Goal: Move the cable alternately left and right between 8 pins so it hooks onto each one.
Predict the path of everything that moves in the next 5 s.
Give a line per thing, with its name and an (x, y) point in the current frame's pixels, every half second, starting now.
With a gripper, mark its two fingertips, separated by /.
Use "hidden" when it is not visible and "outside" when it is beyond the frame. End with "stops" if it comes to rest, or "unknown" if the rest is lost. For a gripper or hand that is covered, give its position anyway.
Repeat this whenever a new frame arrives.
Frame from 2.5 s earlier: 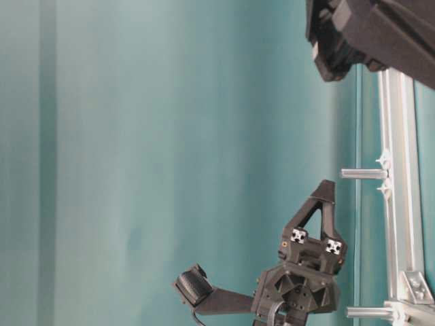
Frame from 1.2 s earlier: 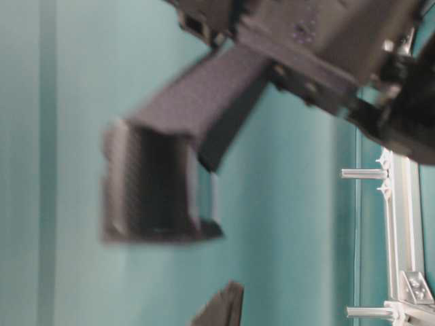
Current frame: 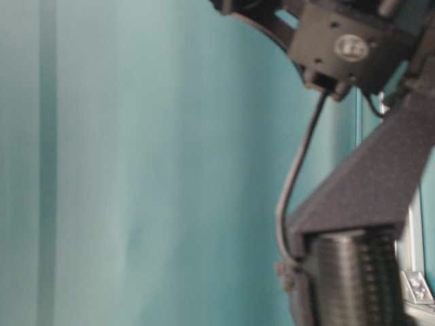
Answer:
white cable: hidden hidden hidden hidden (427, 88) (423, 143) (420, 182) hidden hidden hidden hidden
robot's right gripper: outside outside outside outside (424, 129)/(418, 118) outside/(427, 196) outside outside outside outside outside

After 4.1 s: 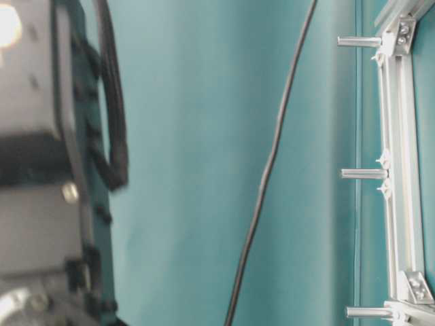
white cable: hidden hidden hidden hidden hidden (405, 308) hidden hidden hidden (343, 307) (367, 291)
robot's right gripper: outside outside outside outside/(433, 284) (371, 281)/(370, 264) outside/(383, 321) outside outside outside (308, 318)/(306, 305) (341, 302)/(337, 289)

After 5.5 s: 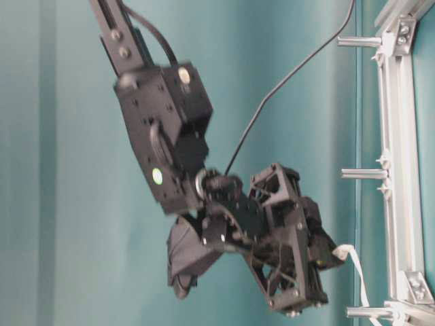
white cable: (360, 277) (369, 278) (367, 253) (377, 207) (370, 199) (362, 190) (358, 184) (354, 179) (364, 176) (378, 174) (378, 171)
robot's right gripper: (336, 268)/(333, 255) (349, 271)/(346, 258) (347, 227)/(343, 214) (356, 129)/(352, 118) (350, 60)/(343, 52) (299, 75)/(289, 70) (304, 39)/(293, 37) (295, 43)/(283, 43) (305, 42)/(294, 41) (345, 32)/(335, 30) (361, 20)/(355, 14)

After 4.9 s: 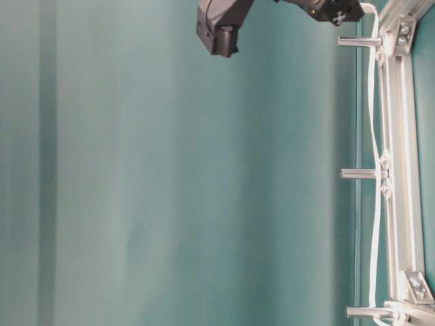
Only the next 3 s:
robot's right gripper: (359, 19)/(352, 14) (374, 9)/(372, 1) outside outside (384, 23)/outside (340, 30)/outside outside

